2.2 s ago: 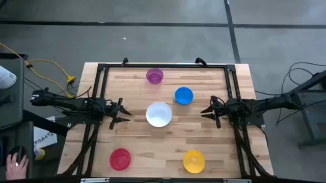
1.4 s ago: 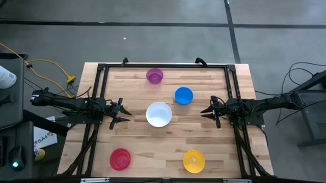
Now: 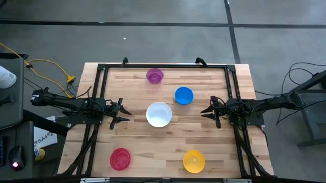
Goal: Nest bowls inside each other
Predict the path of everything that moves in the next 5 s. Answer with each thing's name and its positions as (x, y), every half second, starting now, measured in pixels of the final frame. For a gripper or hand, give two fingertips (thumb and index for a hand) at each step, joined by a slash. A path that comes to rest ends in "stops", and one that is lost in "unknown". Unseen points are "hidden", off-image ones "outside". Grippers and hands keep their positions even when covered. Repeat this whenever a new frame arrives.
robot's left gripper: (132, 116)/(130, 121) (133, 110)/(132, 115) (133, 105)/(133, 110) (136, 99)/(136, 104) (147, 92)/(148, 97) (148, 87)/(149, 92) (148, 86)/(148, 90) (148, 82)/(148, 87) (151, 81)/(151, 85) (147, 76)/(148, 80) (146, 77)/(146, 82)

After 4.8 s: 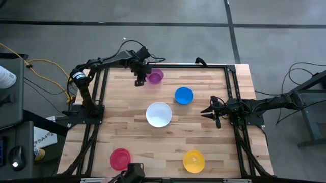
purple bowl: (155, 76) (155, 76) (155, 76) (155, 76) (155, 76) (155, 76) (154, 75) (154, 75) (153, 75) (154, 77) (155, 85)
human hand: outside outside (124, 180)/(121, 175) (127, 180)/(124, 175) (130, 180)/(126, 175) (130, 180)/(126, 175) (130, 180)/(127, 175) (131, 180)/(127, 176) (131, 181)/(126, 179) outside outside
robot's left gripper: (146, 77)/(146, 81) (146, 79)/(146, 83) (152, 78)/(151, 82) (153, 78)/(152, 82) (153, 79)/(152, 83) (152, 81)/(152, 85) (153, 81)/(153, 84) (153, 82)/(153, 82) (152, 83)/(152, 83) (153, 83)/(153, 83) (156, 91)/(156, 91)

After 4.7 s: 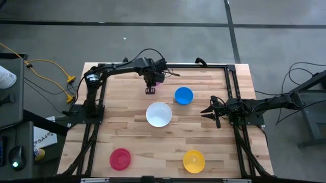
purple bowl: (154, 78) (156, 89) (158, 101) (160, 108) (161, 111) (161, 111) stops
robot's left gripper: (154, 85)/(154, 85) (157, 97)/(157, 97) (157, 111)/(157, 111) (159, 119)/(159, 119) (161, 121)/(161, 121) (159, 121)/(159, 121) (159, 120)/(159, 121) (159, 120)/(159, 122) (159, 117)/(159, 119) (158, 117)/(158, 119) (153, 123)/(153, 125)

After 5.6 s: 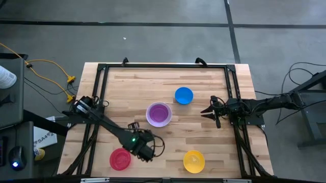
robot's left gripper: (142, 136)/(142, 138) (135, 145)/(136, 147) (126, 146)/(128, 148) (127, 152)/(127, 154) (125, 151)/(125, 154) (130, 153)/(129, 155) (126, 149)/(125, 151) (124, 147)/(124, 149) (124, 148)/(124, 150) (124, 148)/(123, 150) (121, 148)/(121, 150)

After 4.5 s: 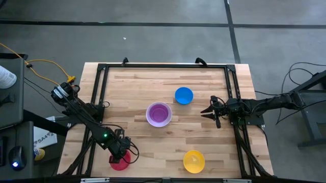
red bowl: (120, 159) (120, 159) (118, 159) (118, 159) (117, 159) (120, 156) (129, 145) (138, 134) (145, 125) (152, 116) (155, 113)
robot's left gripper: (124, 148)/(123, 150) (121, 148)/(121, 150) (121, 149)/(121, 149) (121, 149)/(121, 149) (120, 150)/(120, 150) (123, 146)/(123, 146) (133, 136)/(133, 136) (140, 121)/(140, 121) (150, 111)/(150, 111) (156, 107)/(156, 107) (158, 105)/(158, 105)

